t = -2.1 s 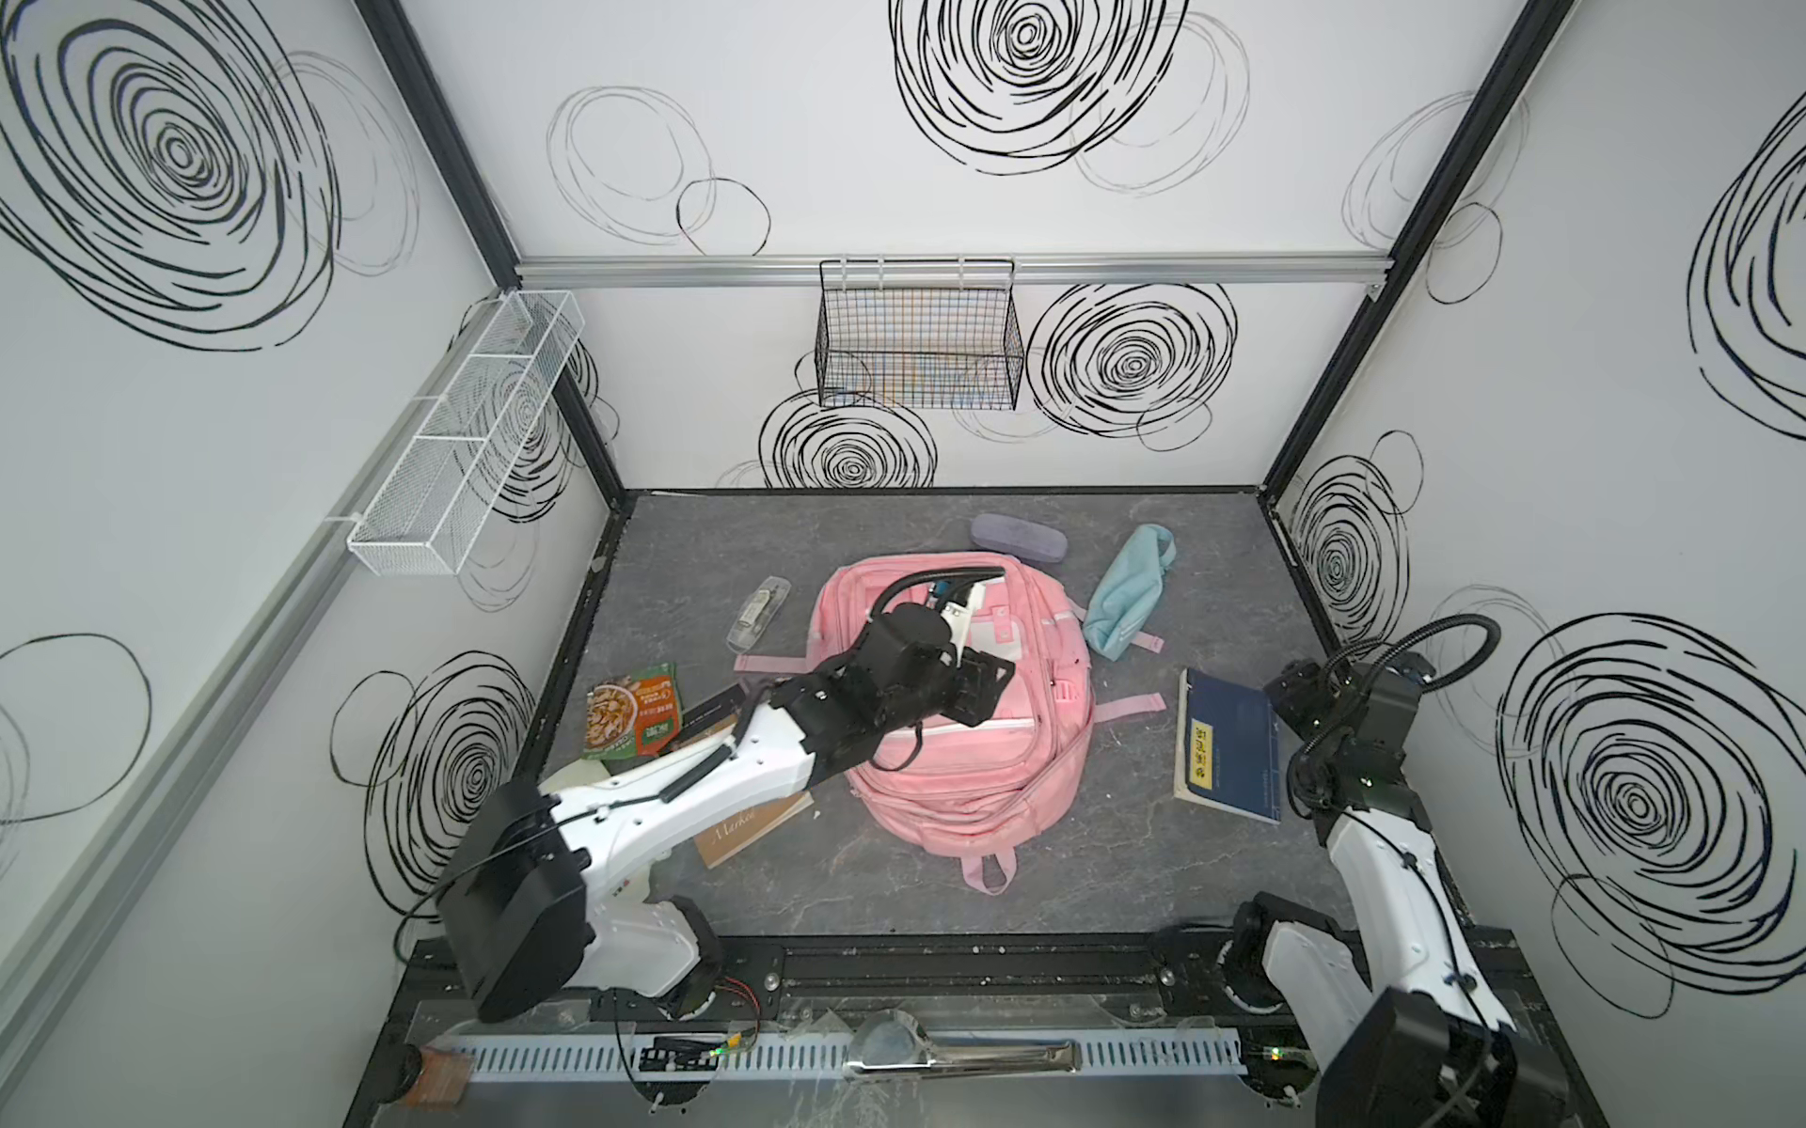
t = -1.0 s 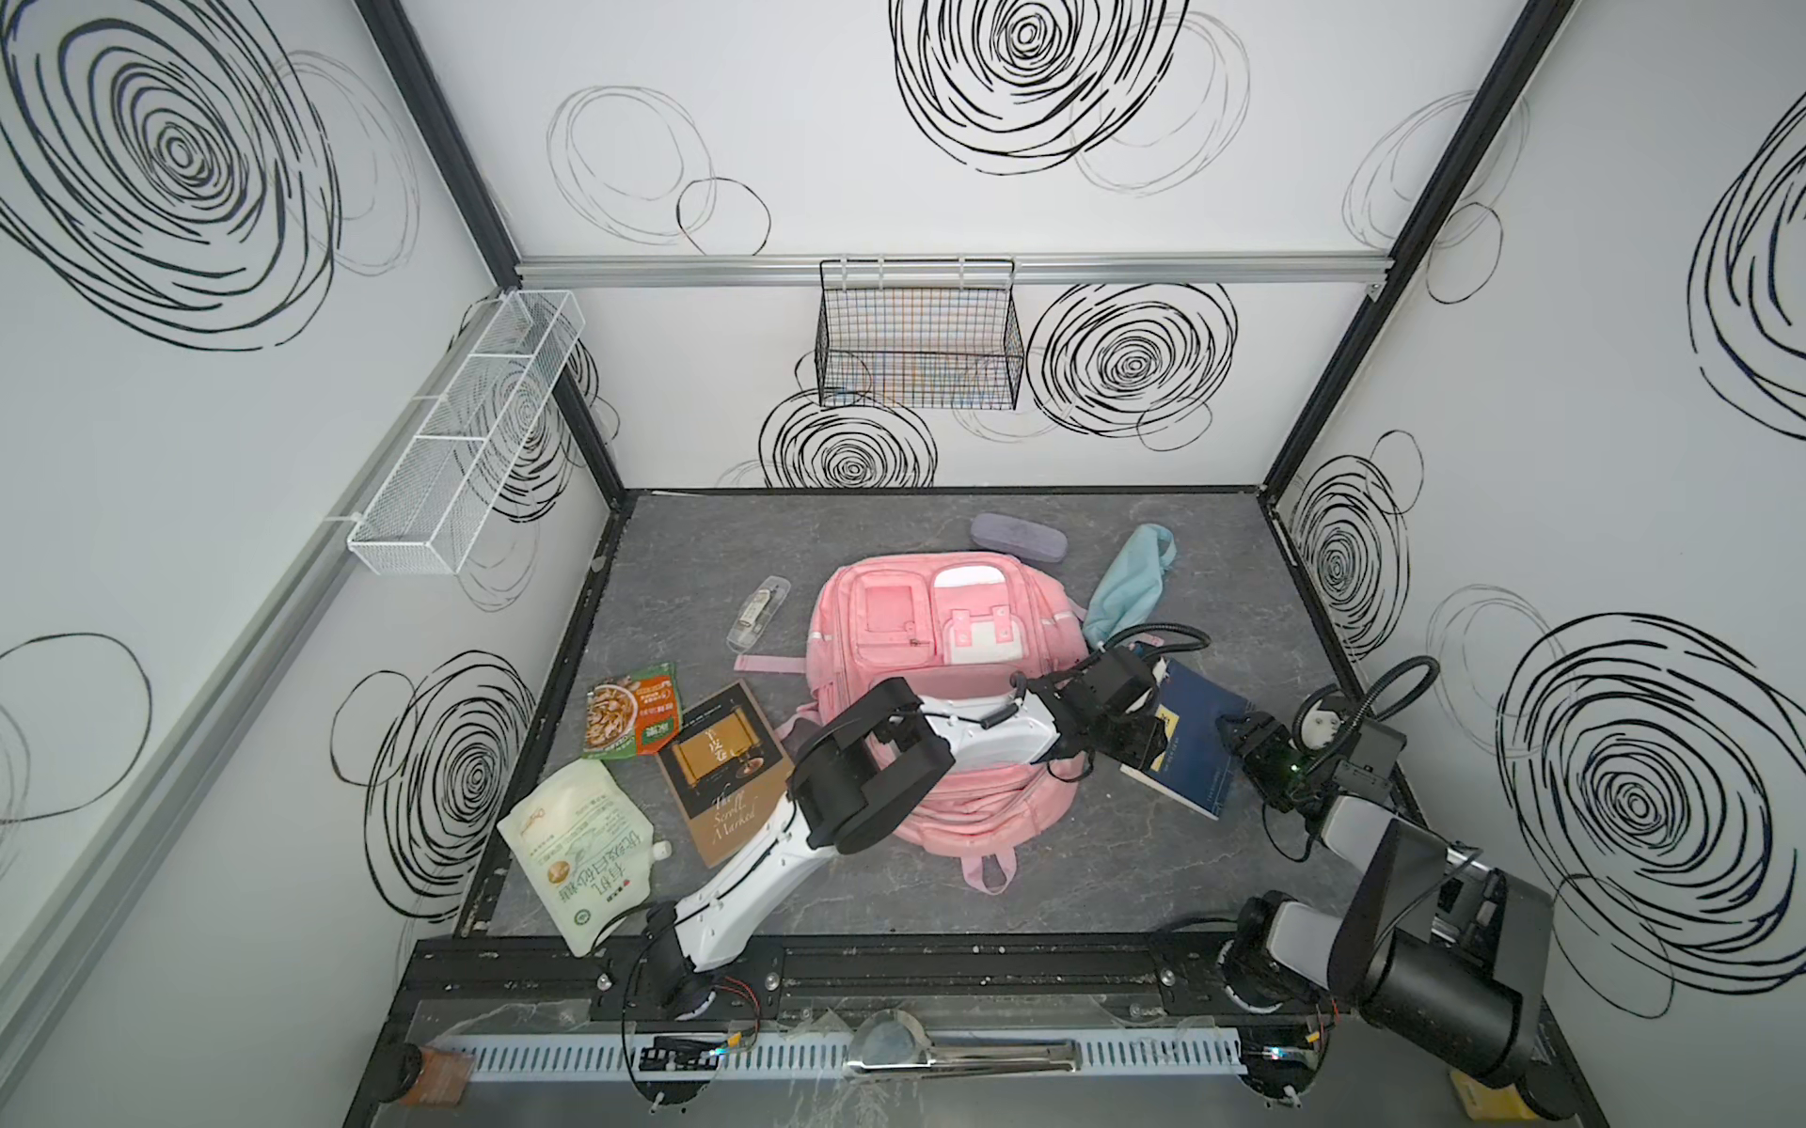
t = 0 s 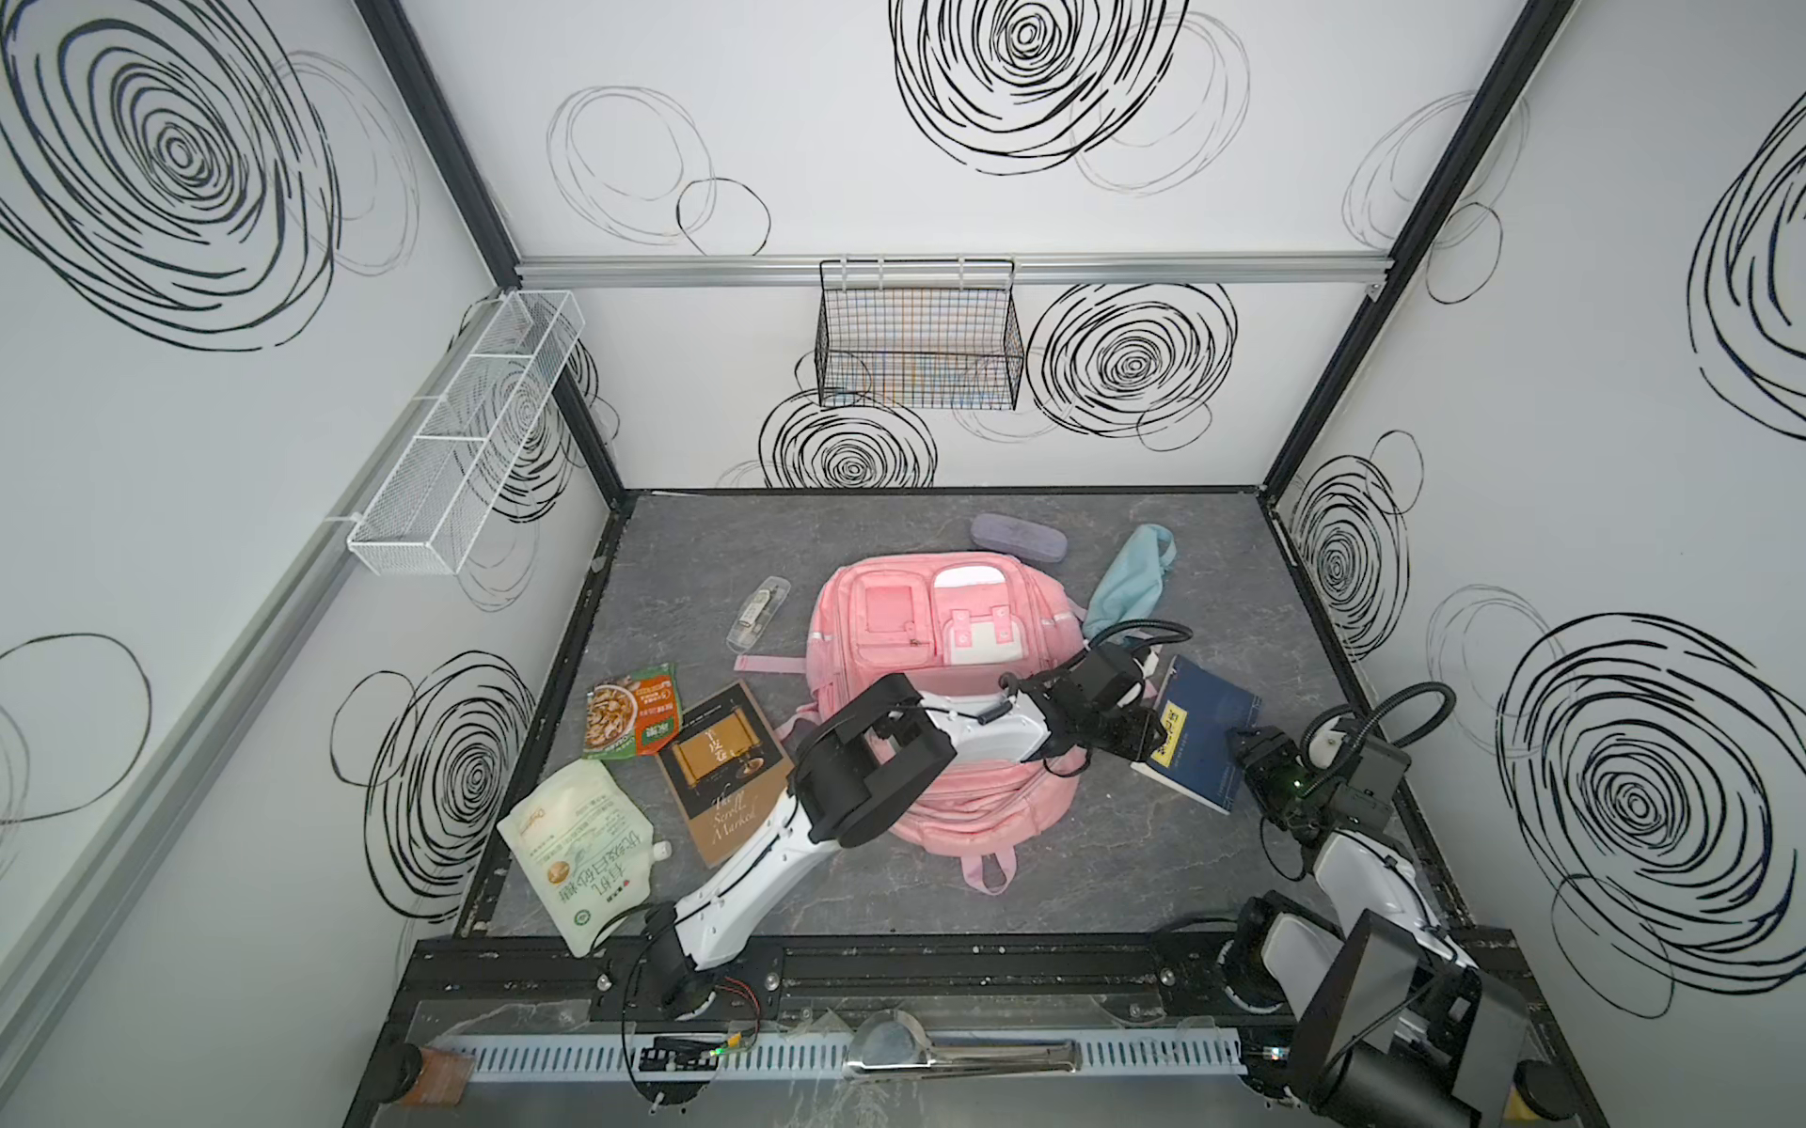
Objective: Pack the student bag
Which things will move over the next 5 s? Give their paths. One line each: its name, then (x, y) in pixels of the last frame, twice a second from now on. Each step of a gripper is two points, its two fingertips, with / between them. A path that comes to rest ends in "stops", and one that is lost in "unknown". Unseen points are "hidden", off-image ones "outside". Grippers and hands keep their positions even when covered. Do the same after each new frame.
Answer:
blue book with yellow label: (1194, 733) (1189, 730) (1192, 726) (1205, 722) (1202, 723) (1189, 716) (1178, 720) (1159, 689) (1116, 601) (1081, 590) (1072, 616)
robot's left gripper: (1148, 733)/(1171, 741) (1149, 734)/(1171, 741) (1144, 726)/(1165, 731) (1153, 730)/(1171, 735) (1153, 730)/(1173, 735) (1150, 727)/(1171, 731) (1150, 724)/(1156, 725) (1155, 693)/(1161, 693) (1064, 605)/(1070, 605) (1026, 643)/(1031, 646) (925, 625)/(966, 643)
robot's right gripper: (1227, 728)/(1245, 758) (1223, 720)/(1242, 751) (1220, 709)/(1233, 731) (1212, 723)/(1224, 746) (1246, 725)/(1268, 762) (1215, 717)/(1229, 742) (1203, 722)/(1215, 750) (1209, 686)/(1220, 720) (1153, 627)/(1159, 629) (1075, 619)/(1074, 617) (1065, 612)/(1065, 612)

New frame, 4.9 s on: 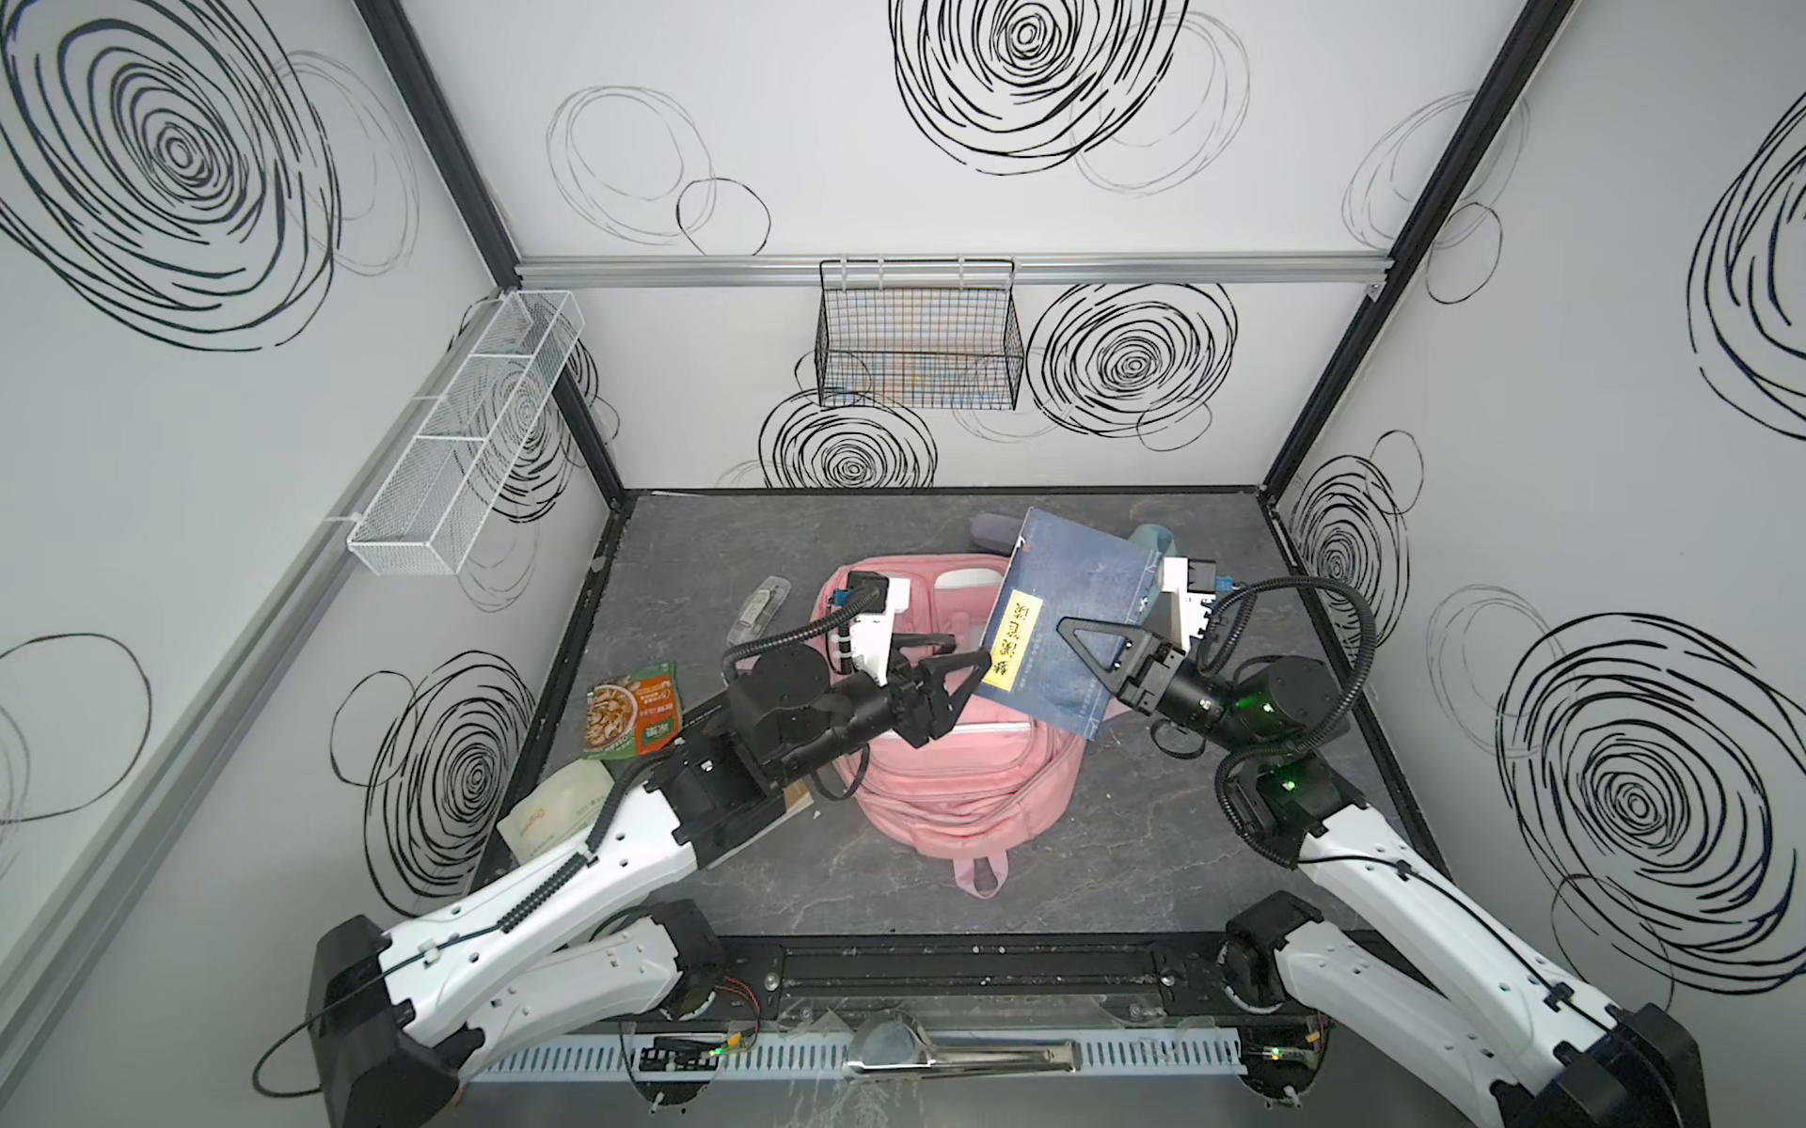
blue book with yellow label: (1067, 620) (1092, 598) (1171, 598) (1166, 603) stops
robot's left gripper: (955, 640)/(988, 657) (878, 644)/(920, 665) (951, 734)/(972, 784) (954, 756)/(972, 800) (948, 779)/(966, 824) (946, 783)/(959, 814) (948, 789)/(961, 826) (957, 789)/(957, 790) (957, 743)/(957, 744) (958, 739)/(959, 740) (951, 777)/(963, 806)
robot's right gripper: (1061, 625)/(1061, 624) (1087, 596)/(1090, 596) (1155, 598)/(1159, 598) (1153, 605)/(1157, 605) stops

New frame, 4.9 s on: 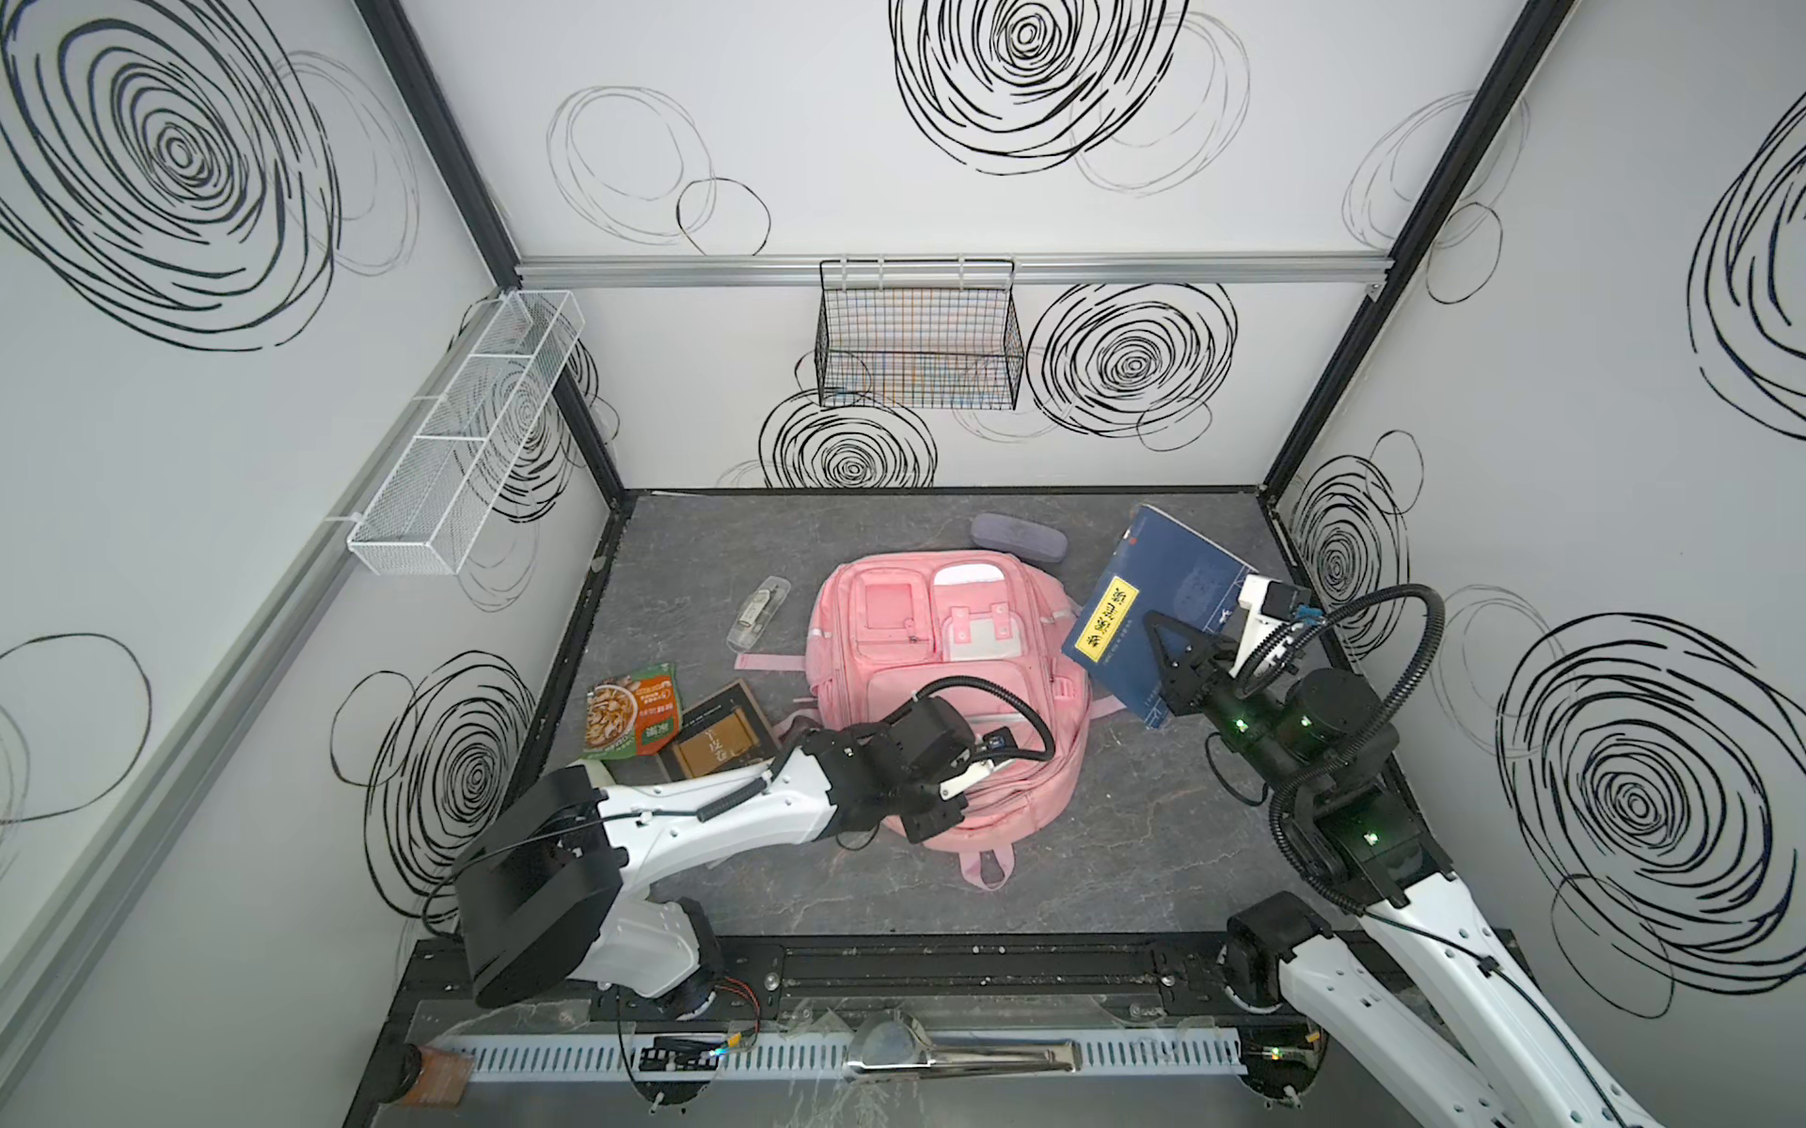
blue book with yellow label: (1160, 615) (1163, 615) (1163, 615) (1163, 615) (1163, 615) (1163, 617) (1161, 618) (1163, 618) (1135, 648) (1084, 699) (1033, 750)
robot's left gripper: (953, 777)/(962, 799) (956, 763)/(973, 803) (959, 781)/(974, 820) (957, 780)/(968, 804) (957, 768)/(965, 784) (957, 784)/(969, 810) (957, 785)/(967, 806) (959, 746)/(959, 747) (943, 658)/(944, 658) (950, 635)/(951, 636) (967, 625)/(968, 626)
robot's right gripper: (1149, 613)/(1153, 613) (1152, 613)/(1155, 613) (1151, 613)/(1154, 613) (1152, 613)/(1155, 613) (1155, 613)/(1158, 613) (1153, 616)/(1156, 616) (1149, 616)/(1153, 616) (1152, 616)/(1156, 616) (1136, 640)/(1138, 641) (1079, 705)/(1080, 707) (1034, 749)/(1035, 751)

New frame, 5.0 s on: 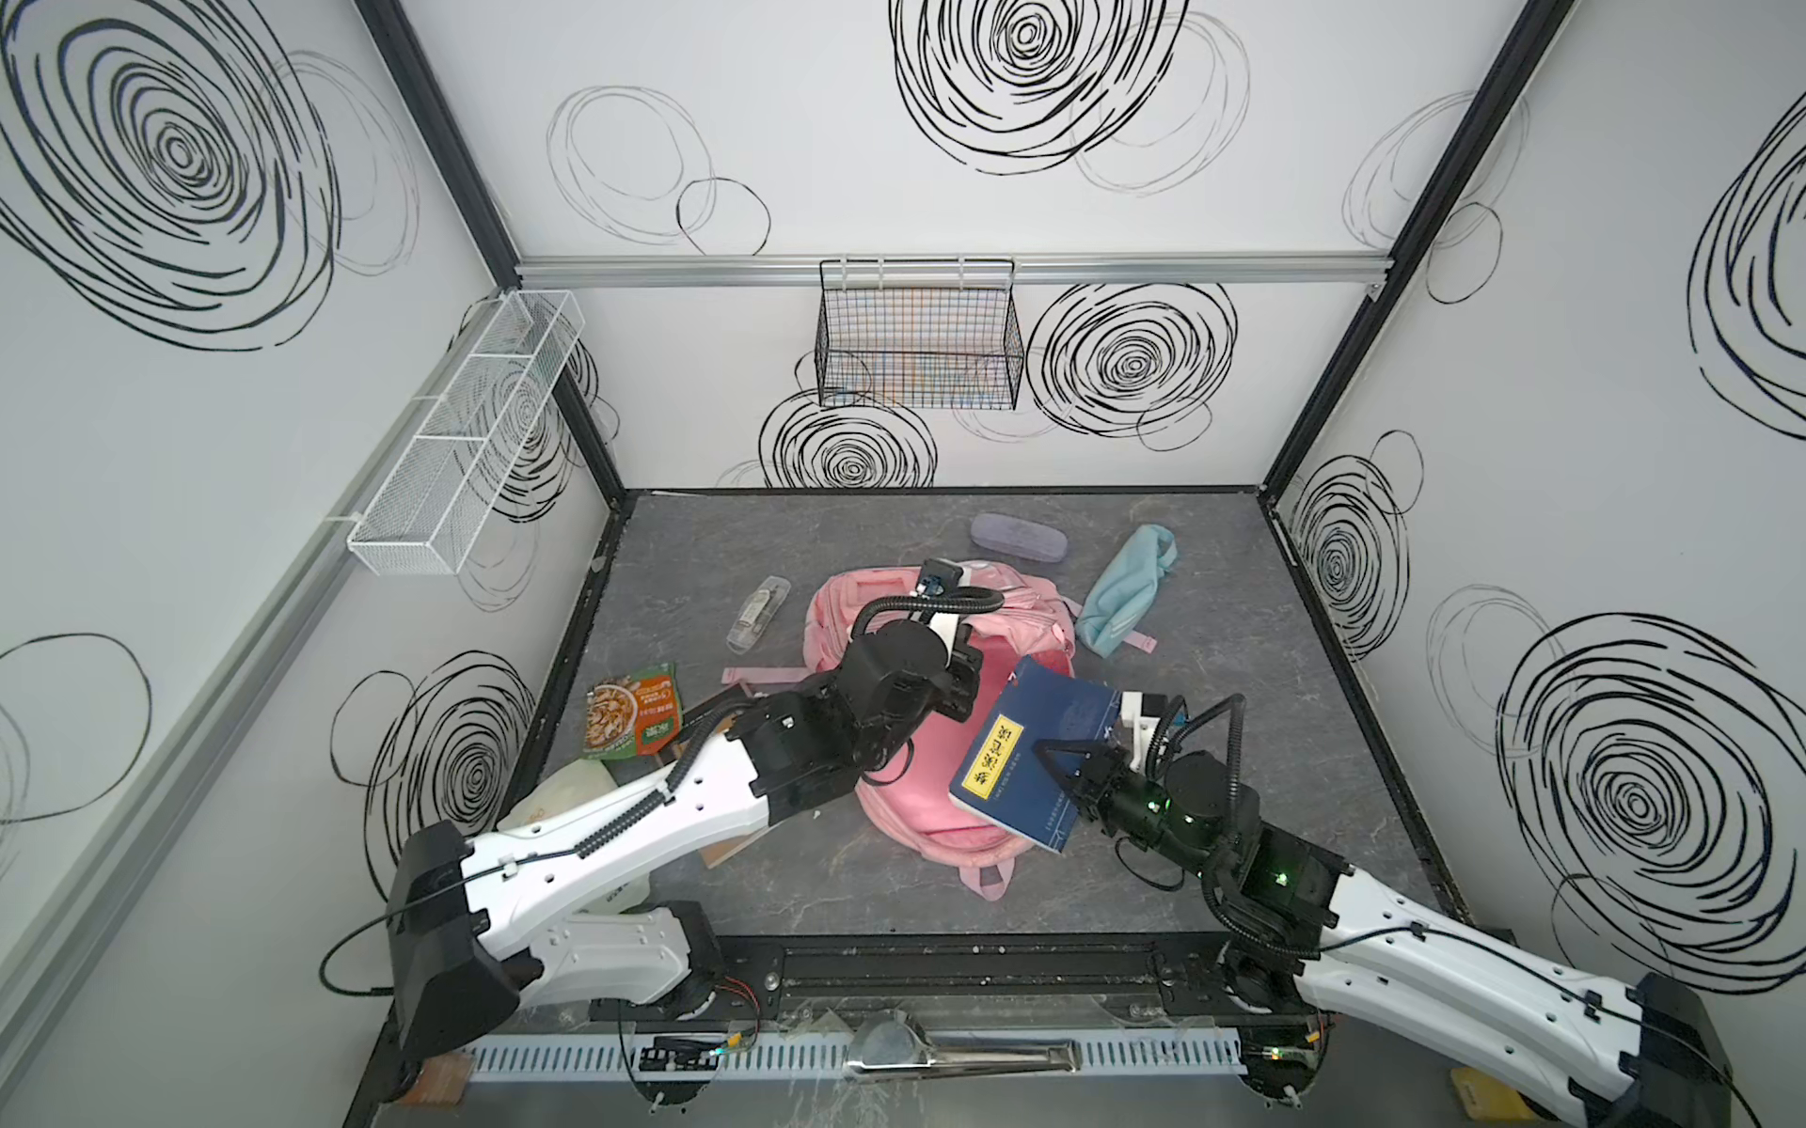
blue book with yellow label: (1033, 750) (1019, 736) (1008, 714) (999, 691) (990, 672) (982, 657) (988, 669) (987, 674) (979, 677) hidden hidden
robot's left gripper: (967, 625)/(968, 626) (980, 621)/(980, 622) (1000, 636)/(1001, 636) (1004, 640)/(1005, 640) (1010, 645)/(1011, 645) (1001, 633)/(1002, 633) (994, 625)/(995, 625) (998, 632)/(999, 632) (936, 620)/(967, 628) (752, 616)/(793, 610) (649, 699)/(681, 669)
robot's right gripper: (1034, 749)/(1035, 751) (1021, 749)/(1022, 751) (1020, 704)/(1021, 707) (1024, 680)/(1025, 683) (1008, 672)/(1010, 676) (979, 639)/(998, 669) (998, 677)/(1026, 706) (1034, 719)/(1060, 738) (1040, 687)/(1072, 693) (958, 673)/(993, 662) (787, 696)/(818, 679)

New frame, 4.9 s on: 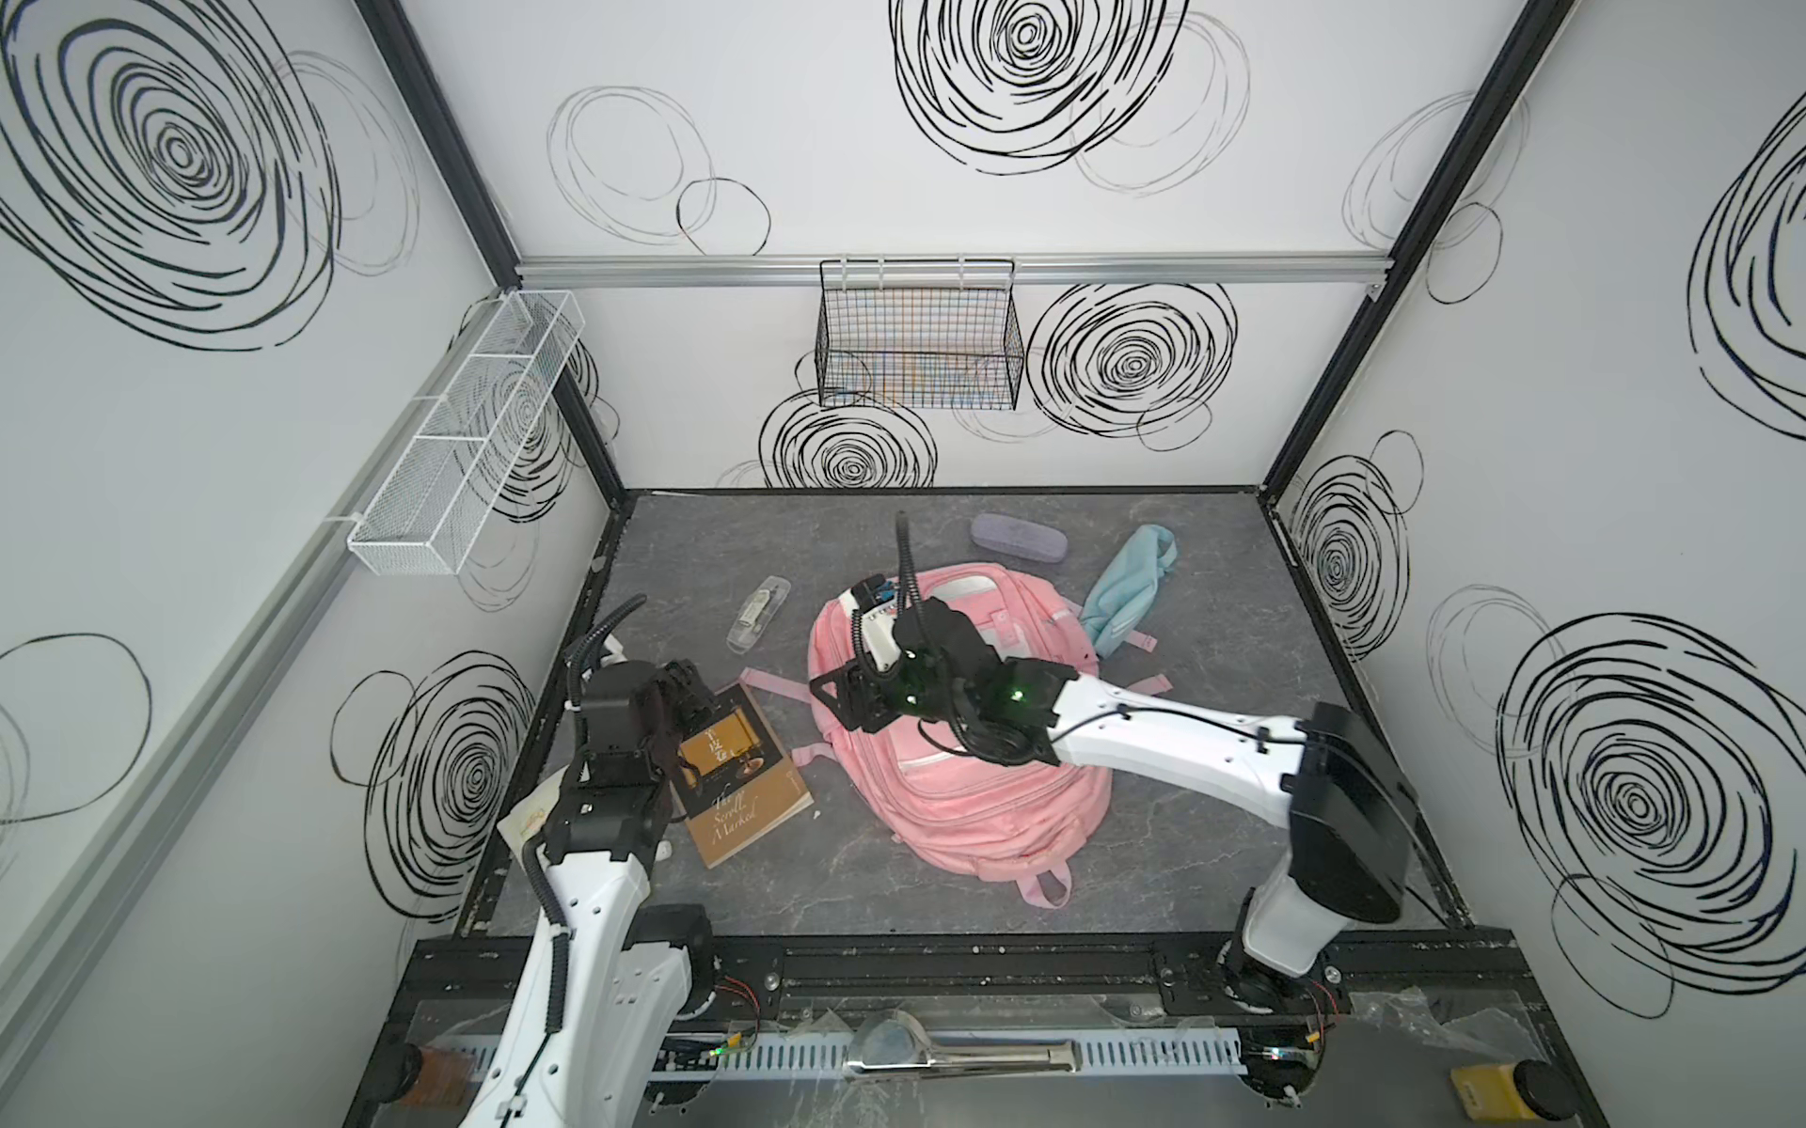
brown and black book: (731, 773) (731, 773) (731, 773) (729, 773) (731, 766) (740, 748) (754, 719) (779, 711) (804, 708) (782, 680) (846, 659)
robot's left gripper: (657, 692)/(690, 665) (648, 753)/(681, 709) (640, 776)/(674, 723) (664, 771)/(695, 721) (669, 767)/(699, 718) (676, 754)/(708, 706) (679, 706)/(715, 663) (738, 690)/(759, 666) (765, 694)/(772, 684) (740, 644)/(744, 639) (782, 552)/(786, 552)
robot's right gripper: (812, 686)/(845, 668) (748, 740)/(777, 724) (747, 751)/(777, 736) (753, 751)/(776, 740) (739, 745)/(751, 742) (752, 739)/(754, 738) (767, 700)/(768, 700) (810, 692)/(812, 691) (824, 688)/(825, 688) (829, 674)/(850, 673) (909, 585)/(935, 567)

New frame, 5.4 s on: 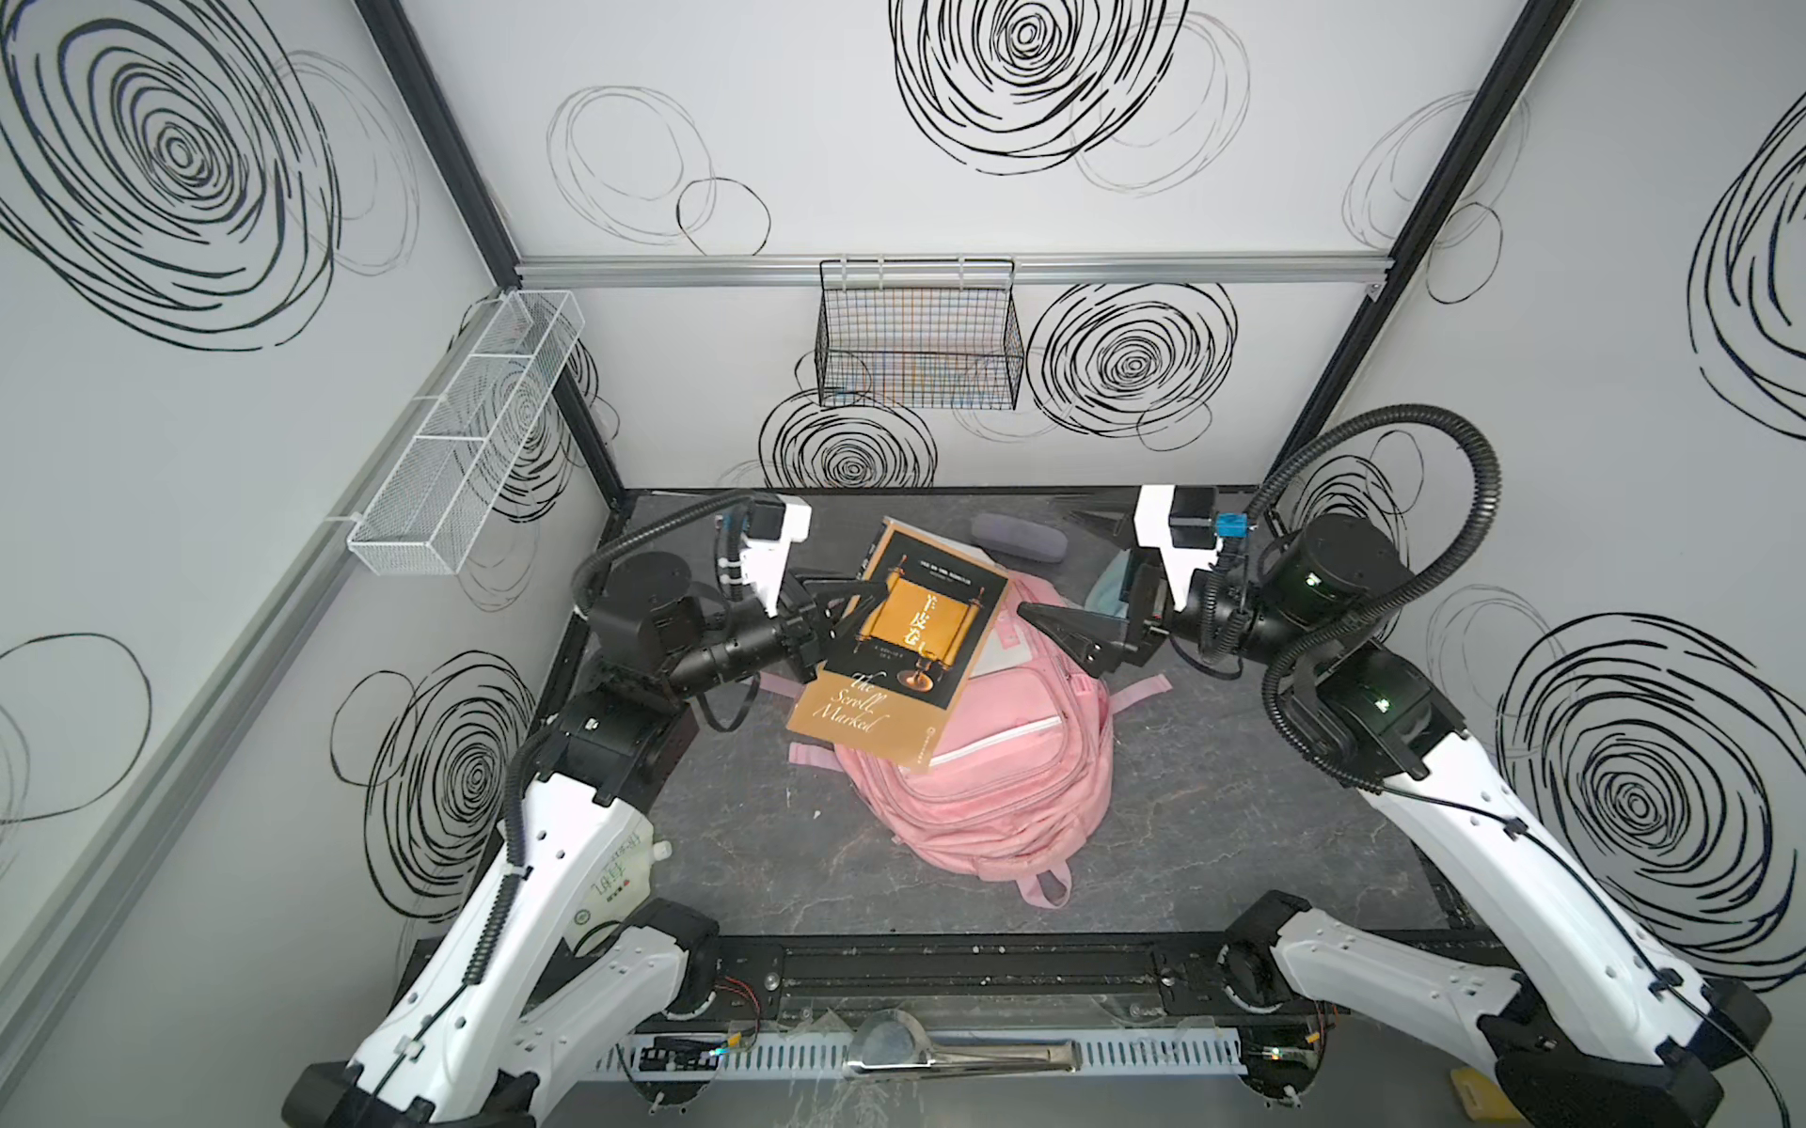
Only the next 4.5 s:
brown and black book: (897, 643) (917, 722) (916, 743) (922, 757) (967, 728) (1070, 664) (1182, 617) (1214, 601) (1191, 608) (1147, 680)
robot's left gripper: (878, 582)/(883, 587) (926, 660)/(930, 669) (929, 685)/(932, 694) (935, 700)/(936, 709) (926, 643)/(940, 676) (956, 653)/(994, 714) (1017, 789)/(1039, 858) (1021, 831)/(1021, 832) (987, 739)/(987, 740) (943, 657)/(944, 657)
robot's right gripper: (1015, 602)/(1044, 507) (963, 698)/(961, 616) (959, 748)/(944, 691) (956, 733)/(954, 724) (997, 713)/(997, 705) (1132, 624)/(1139, 622) (1236, 602)/(1245, 602) (1249, 602)/(1259, 603) (1222, 604)/(1231, 603) (1177, 660)/(1182, 661)

